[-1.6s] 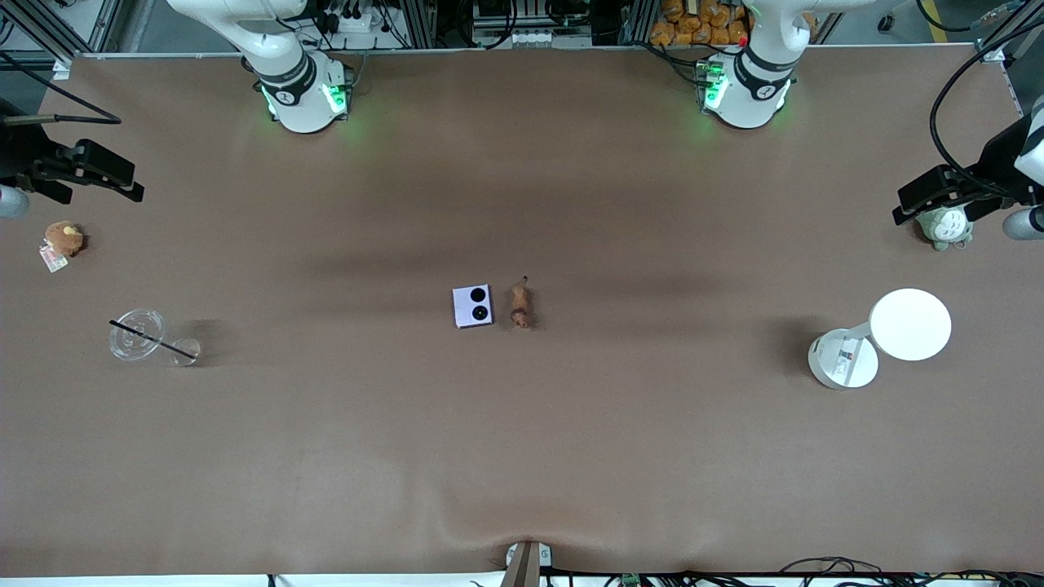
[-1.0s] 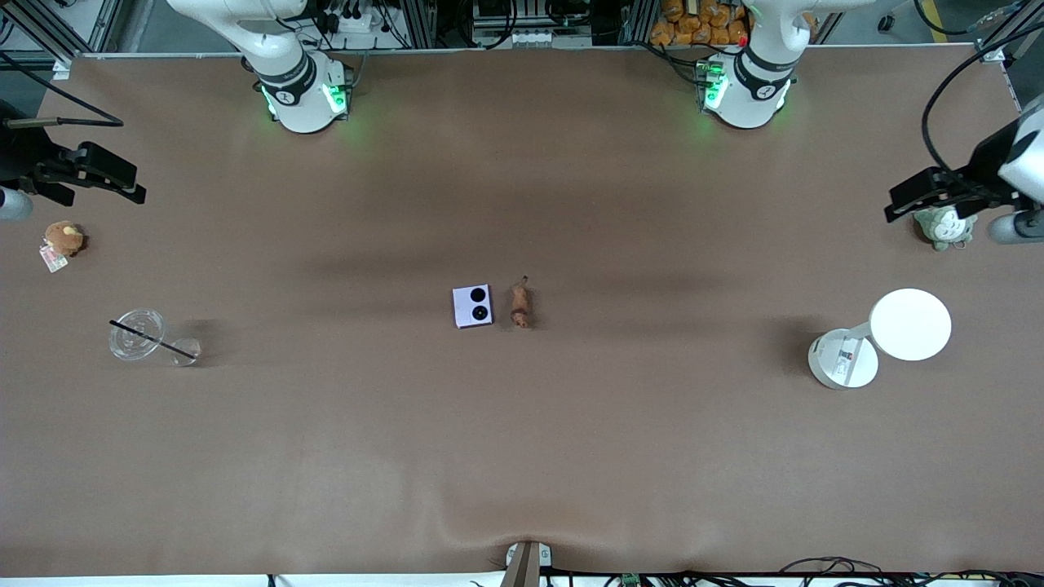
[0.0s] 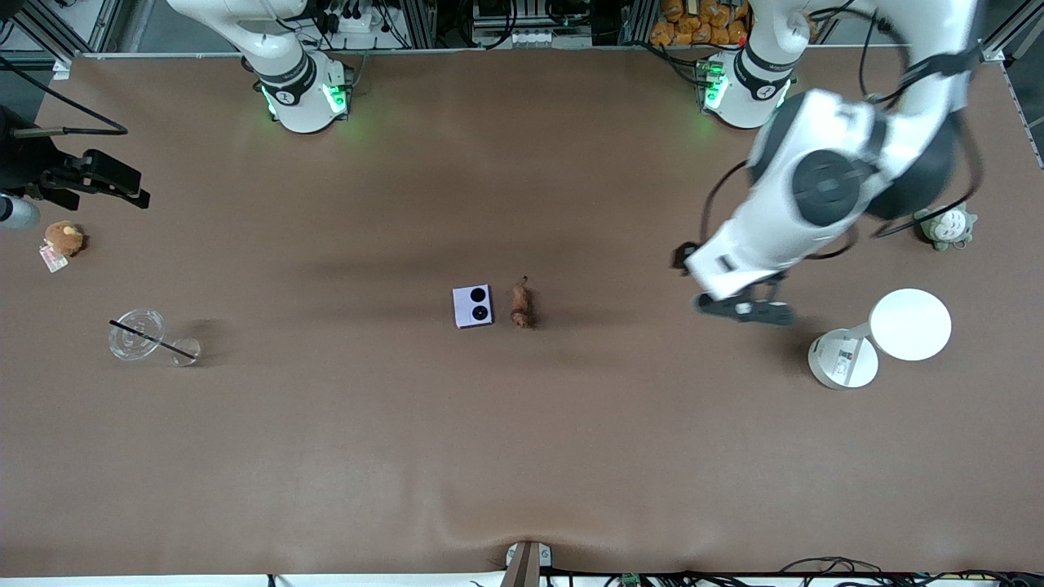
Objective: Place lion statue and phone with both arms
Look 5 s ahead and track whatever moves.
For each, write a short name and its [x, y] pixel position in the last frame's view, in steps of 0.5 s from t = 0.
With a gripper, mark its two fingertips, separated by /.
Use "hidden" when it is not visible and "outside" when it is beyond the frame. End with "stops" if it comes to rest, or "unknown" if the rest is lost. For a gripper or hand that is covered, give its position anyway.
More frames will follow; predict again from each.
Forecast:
brown lion statue: [520, 303] hidden hidden hidden hidden hidden hidden hidden hidden [780, 354] [773, 358]
robot's left gripper: [686, 273]/[741, 281] [609, 296]/[660, 301] [526, 310]/[574, 314] [495, 318]/[539, 323] [499, 317]/[529, 322] [520, 322]/[537, 325] [594, 345]/[613, 345] [684, 361]/[703, 360] [753, 370]/[772, 372] [778, 367]/[796, 371] [771, 373]/[789, 377]
robot's right gripper: [82, 204]/[146, 202] [80, 205]/[144, 203] [76, 212]/[139, 212] [76, 216]/[139, 217] [76, 217]/[138, 217] [72, 217]/[134, 218] [108, 236]/[168, 240] [170, 243]/[230, 247] [294, 286]/[349, 287] [412, 322]/[460, 317] [446, 321]/[490, 313]

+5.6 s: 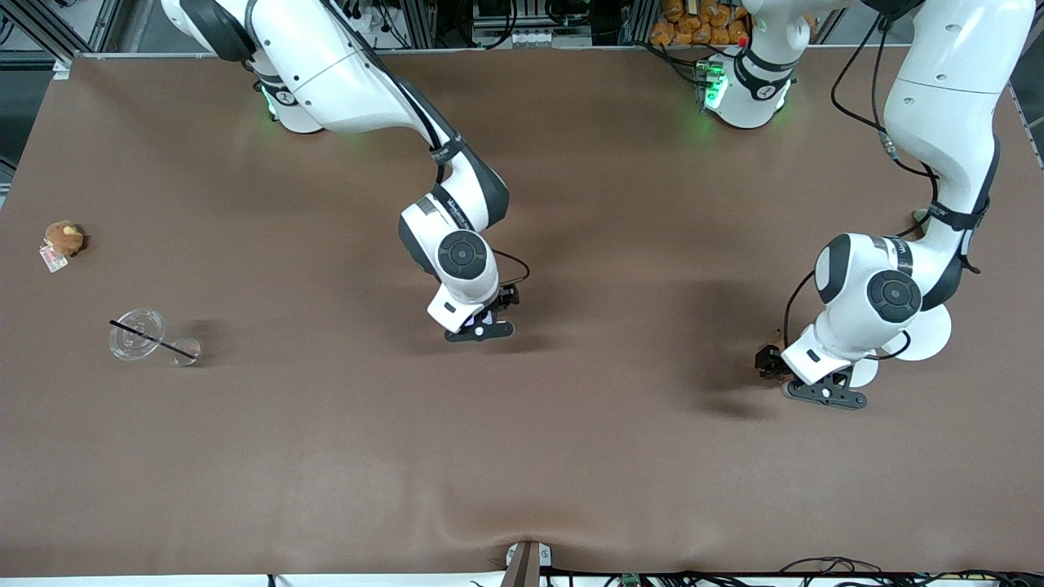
lavender folded phone: [473, 307] [473, 307] [473, 307] [473, 307] [473, 307] [466, 310] [440, 318] [312, 352] [223, 371] [232, 372] [239, 368]
robot's left gripper: [767, 375]/[808, 383] [761, 362]/[810, 373] [788, 339]/[844, 350] [817, 330]/[879, 339] [866, 301]/[934, 306] [911, 248]/[982, 249] [930, 177]/[1001, 176] [933, 171]/[1004, 170] [941, 172]/[1014, 170] stops
robot's right gripper: [461, 308]/[502, 304] [454, 313]/[496, 308] [453, 314]/[494, 309] [454, 314]/[494, 311] [455, 314]/[494, 311] [456, 315]/[491, 313] [417, 322]/[458, 323] [290, 359]/[332, 366] [181, 374]/[221, 381] [215, 379]/[252, 383] [221, 375]/[257, 374]

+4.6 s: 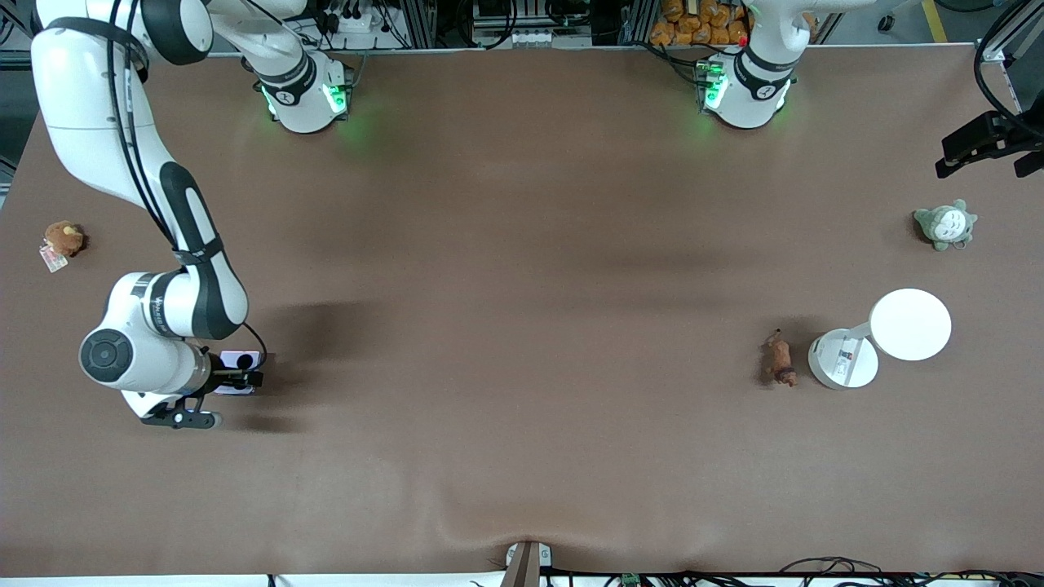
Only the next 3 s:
robot's right gripper: [217, 378]/[254, 381] [221, 375]/[257, 374] [209, 378]/[252, 378] [145, 360]/[197, 361] [85, 303]/[145, 304] [51, 223]/[112, 226] [46, 201]/[108, 204]

